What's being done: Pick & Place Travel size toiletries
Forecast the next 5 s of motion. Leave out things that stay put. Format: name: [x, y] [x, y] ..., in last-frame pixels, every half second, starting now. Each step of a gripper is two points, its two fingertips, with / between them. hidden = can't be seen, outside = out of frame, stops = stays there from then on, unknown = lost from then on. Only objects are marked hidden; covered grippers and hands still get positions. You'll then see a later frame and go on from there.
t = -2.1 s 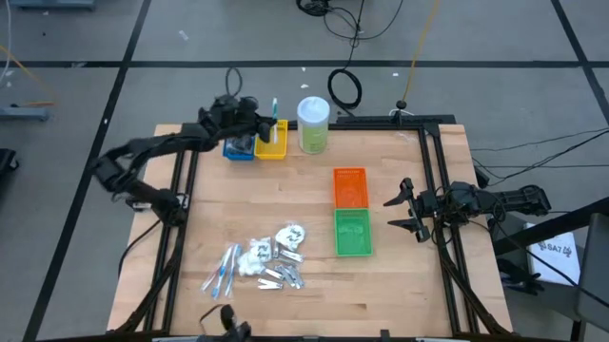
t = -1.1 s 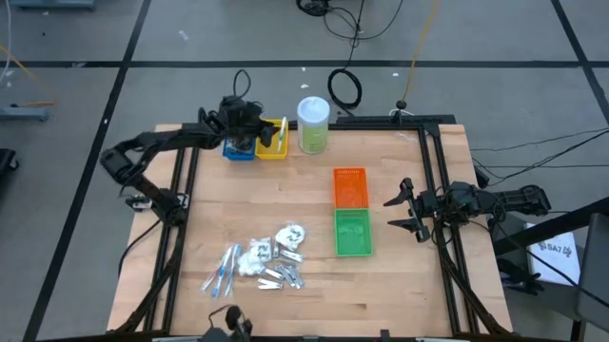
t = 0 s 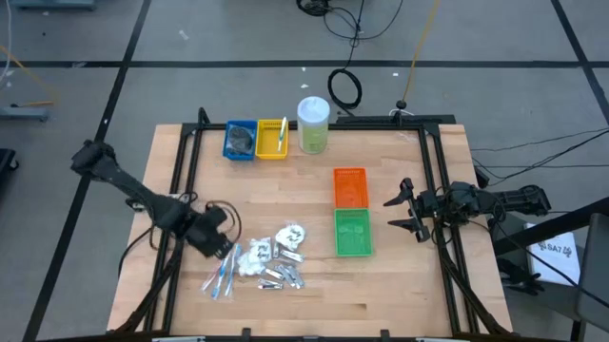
wrapped blue toothbrush: [223, 273] [223, 273] hidden [220, 268] [220, 267] [225, 262] [238, 237] [257, 185] [267, 152] [271, 141] [274, 129]
robot's left gripper: [221, 237]/[227, 242] [217, 269]/[223, 274] [215, 267]/[222, 271] [217, 264]/[225, 268] [217, 262]/[224, 265] [227, 260]/[229, 261] [245, 236]/[246, 237] [260, 188]/[261, 189] [272, 122]/[273, 122] [275, 122]/[276, 123] [276, 125]/[277, 126]

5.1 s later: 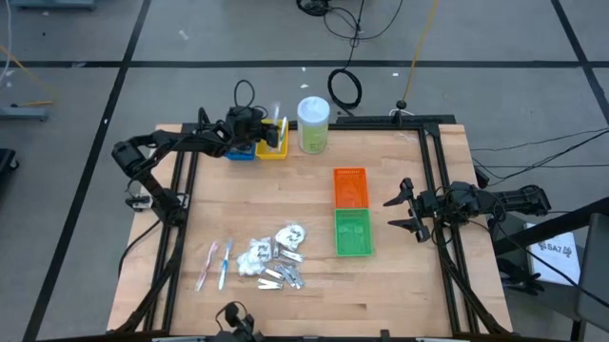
wrapped pink toothbrush: [207, 267] [207, 267] [207, 267] [207, 267] [207, 267] [207, 267] [207, 267] [208, 264] hidden [224, 256] [237, 224]
robot's left gripper: [276, 126]/[278, 127] [274, 125]/[282, 129] [285, 136]/[290, 142] [274, 195]/[276, 205] [221, 229]/[230, 235] [195, 254]/[207, 257] [193, 270]/[205, 273] [200, 269]/[211, 273] [212, 270]/[222, 274] [221, 261]/[222, 261] [238, 232]/[239, 232]

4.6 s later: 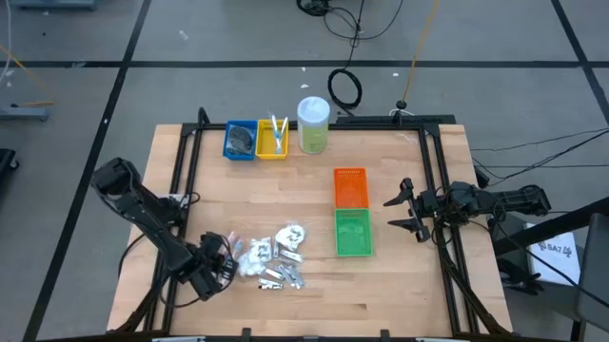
wrapped pink toothbrush: [224, 256] [240, 216] [263, 175] [271, 149] [269, 133] [268, 122] [268, 128] [270, 132] stops
robot's left gripper: [220, 259]/[221, 259] [242, 220]/[242, 220] [264, 178]/[264, 178] [267, 138]/[268, 138] [271, 124]/[271, 125] [267, 125]/[269, 126] [266, 134]/[271, 135] [269, 137]/[279, 141] [271, 156]/[279, 162] [259, 218]/[265, 224] [223, 265]/[230, 269]

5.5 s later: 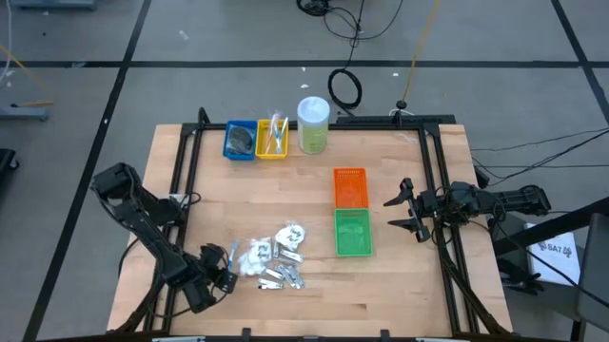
wrapped light blue toothbrush: [228, 264] [228, 255] [227, 247] [241, 221] [283, 212] [282, 153] [270, 123] [266, 123] [265, 129] stops
robot's left gripper: [220, 272]/[228, 276] [213, 259]/[222, 263] [223, 252]/[224, 253] [241, 226]/[242, 226] [281, 217]/[281, 217] [285, 160]/[285, 161] [262, 124]/[262, 125] [265, 130]/[265, 130] [264, 135]/[268, 136] [265, 136]/[270, 138] [269, 138]/[273, 141]

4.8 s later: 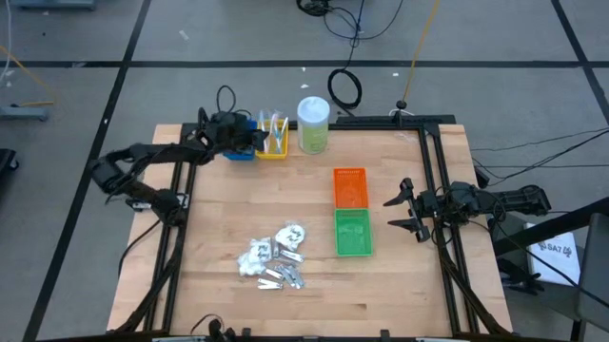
small white plastic packet: [250, 264] [250, 264] [250, 264] [248, 257] [246, 238] [249, 226] [251, 225] [250, 223] [251, 221] [261, 212] [283, 195]
robot's left gripper: [263, 131]/[269, 133] [276, 175]/[274, 182] [264, 273]/[257, 285] [246, 279]/[249, 288] [222, 229]/[231, 235] [221, 220]/[231, 224] [237, 222]/[246, 228] [236, 219]/[249, 226] [237, 218]/[247, 224] [252, 208]/[253, 208] [284, 190]/[284, 190]

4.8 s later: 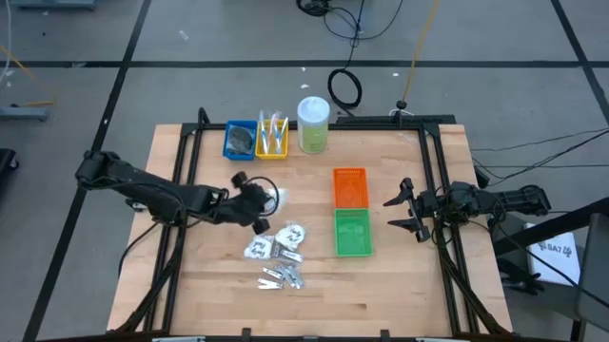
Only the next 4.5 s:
small white plastic packet: [276, 199] [294, 188] [304, 182] [308, 181] [307, 183] [307, 189] [308, 193] [323, 192] [339, 188] [356, 185]
robot's left gripper: [272, 196]/[272, 196] [292, 184]/[292, 184] [304, 180]/[304, 181] [307, 178]/[307, 179] [308, 182]/[307, 183] [308, 190]/[308, 191] [309, 192]/[309, 194] [305, 189]/[307, 200] [271, 188]/[278, 206] [271, 193]/[278, 210]
robot's right gripper: [389, 222]/[384, 207] [395, 207]/[390, 192] [377, 184]/[381, 173] [331, 187]/[336, 173] [308, 190]/[313, 174] [312, 189]/[316, 175] [312, 193]/[312, 193] [321, 193]/[321, 193] [361, 181]/[361, 181] [355, 189]/[358, 186]

